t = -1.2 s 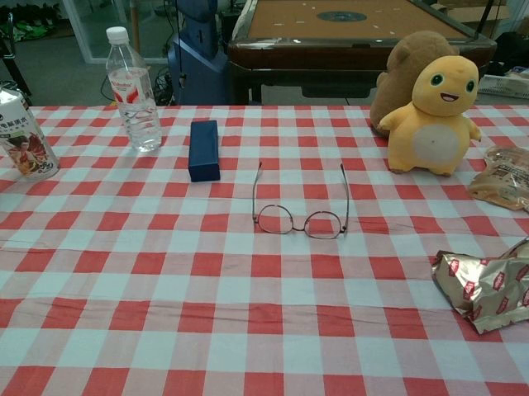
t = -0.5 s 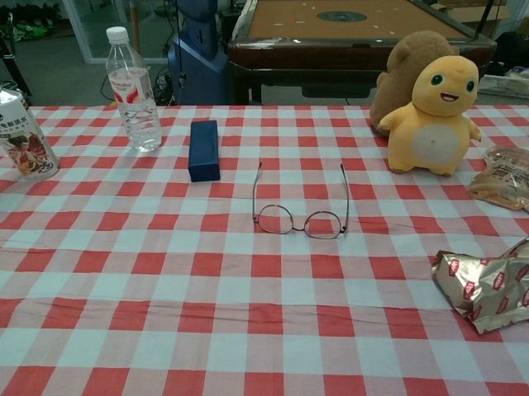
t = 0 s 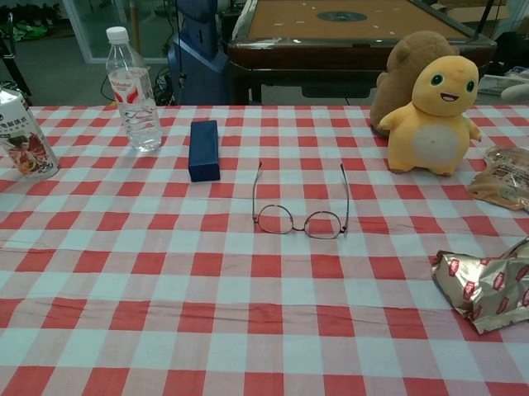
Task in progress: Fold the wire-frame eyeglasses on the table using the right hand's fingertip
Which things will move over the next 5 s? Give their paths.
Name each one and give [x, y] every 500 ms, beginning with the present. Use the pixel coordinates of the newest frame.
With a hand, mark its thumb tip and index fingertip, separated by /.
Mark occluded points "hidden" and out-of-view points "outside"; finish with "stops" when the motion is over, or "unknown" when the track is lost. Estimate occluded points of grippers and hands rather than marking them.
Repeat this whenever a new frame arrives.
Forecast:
wire-frame eyeglasses: [301, 212] [301, 212] [301, 212] [299, 213] [290, 221] [281, 235] [291, 230] [304, 222] [308, 219] stops
right robot hand: [527, 137]/[503, 95] [414, 195]/[356, 162] [387, 220]/[335, 195] [376, 232]/[327, 207] [362, 249]/[311, 222] [358, 263]/[305, 239] [371, 240]/[322, 218] [361, 215]/[315, 194] [380, 182]/[327, 155] [428, 152]/[367, 121] [419, 165]/[363, 137]

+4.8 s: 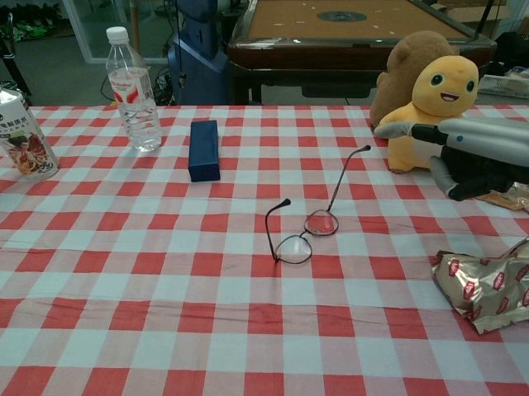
wire-frame eyeglasses: [308, 219] [305, 218] [302, 226] [299, 233] [300, 236] [302, 235] [302, 235] [302, 235] [302, 235] [304, 233] [309, 233]
right robot hand: [433, 159]/[375, 132] [397, 173]/[344, 146] [372, 202]/[319, 177] [350, 234]/[298, 211] [341, 248]/[292, 226] [343, 232]/[293, 211] [350, 179]/[279, 146] [345, 233]/[254, 196] [329, 261]/[255, 234] [326, 249]/[263, 225] [338, 245]/[285, 223]

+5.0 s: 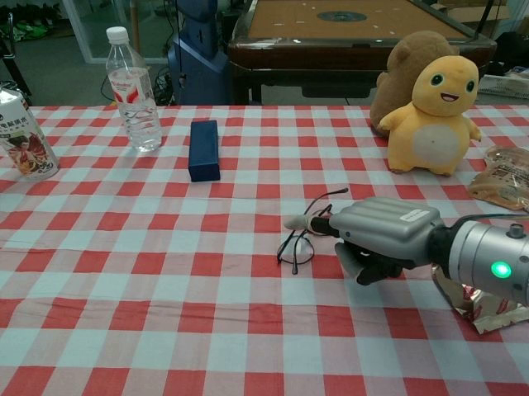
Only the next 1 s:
right robot hand: [338, 245]/[285, 223] [341, 247]/[293, 224] [360, 215]/[309, 191]

